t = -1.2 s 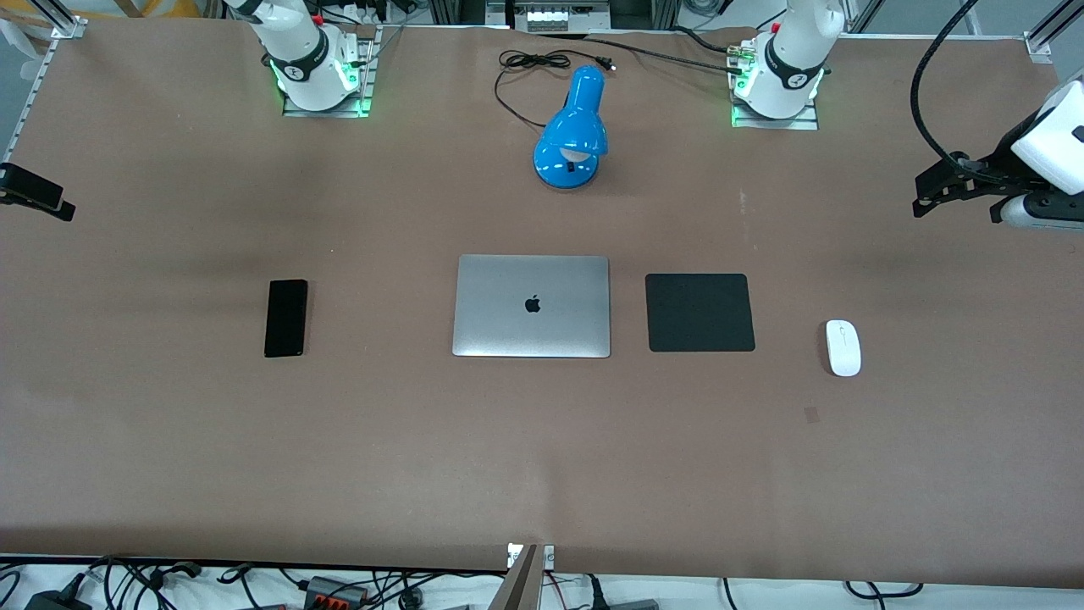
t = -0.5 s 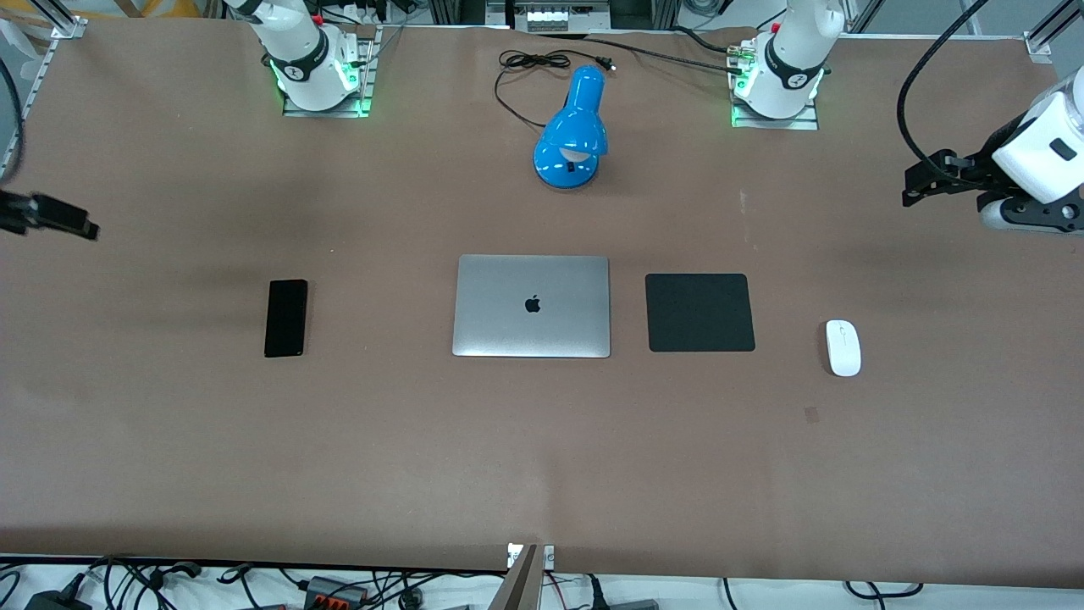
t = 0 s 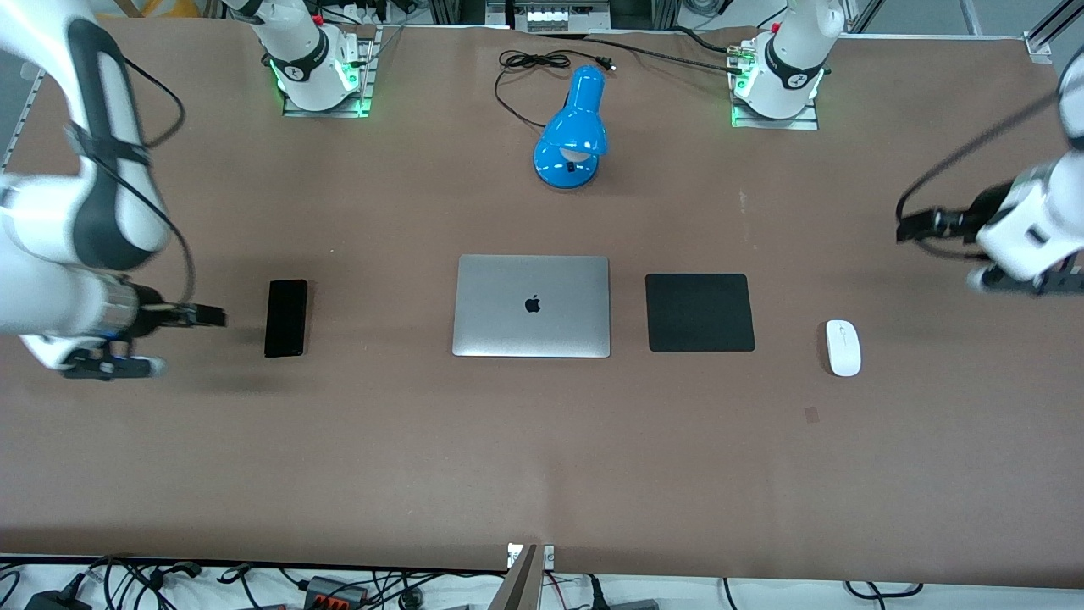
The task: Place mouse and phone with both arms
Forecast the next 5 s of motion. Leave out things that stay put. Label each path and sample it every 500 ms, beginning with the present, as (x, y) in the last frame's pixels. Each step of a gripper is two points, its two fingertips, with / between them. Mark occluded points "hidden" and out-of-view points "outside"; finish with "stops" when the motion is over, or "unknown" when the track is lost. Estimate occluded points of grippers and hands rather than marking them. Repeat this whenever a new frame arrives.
black phone: (286, 319) (286, 319) (286, 319) (286, 319) (286, 319) (285, 319) (308, 326) (372, 327) (402, 326) stops
white computer mouse: (842, 347) (842, 347) (842, 347) (842, 347) (843, 346) (822, 336) (743, 311) (704, 305) stops
robot's left gripper: (899, 238)/(960, 240) (854, 331)/(905, 332) (838, 350)/(885, 352) (821, 353)/(864, 356) (825, 354)/(853, 356) (819, 345)/(850, 349) (714, 313)/(743, 314) (687, 313)/(715, 313) (684, 314)/(711, 313) (683, 315)/(726, 313) (734, 315)/(788, 309)
robot's right gripper: (172, 320)/(222, 320) (220, 310)/(265, 312) (244, 310)/(287, 308) (254, 307)/(297, 304) (260, 309)/(302, 306) (262, 310)/(304, 307) (275, 315)/(309, 313) (371, 316)/(408, 316) (387, 317)/(422, 319) (386, 321)/(429, 326) (262, 305)/(309, 322)

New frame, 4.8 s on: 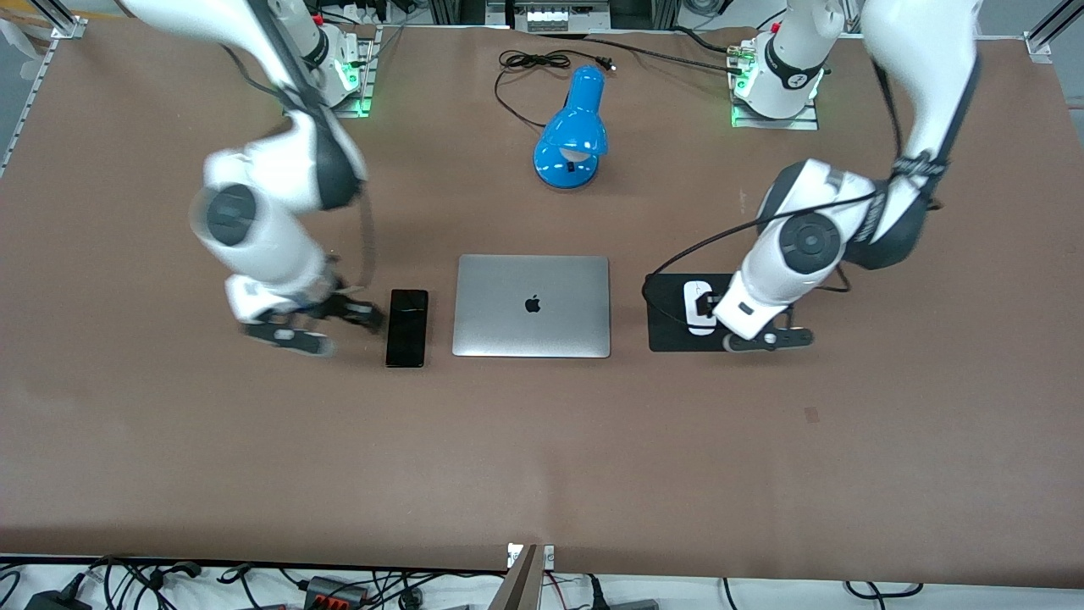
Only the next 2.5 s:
robot's left gripper: (710, 313)/(759, 308) (802, 294)/(865, 293) (899, 238)/(965, 242) (904, 186)/(976, 192) (897, 192)/(966, 199) (902, 196)/(972, 203)
robot's right gripper: (325, 315)/(371, 328) (157, 284)/(209, 298) (27, 232)/(85, 251) (27, 223)/(87, 239) (20, 214)/(86, 221) (19, 215)/(85, 222)

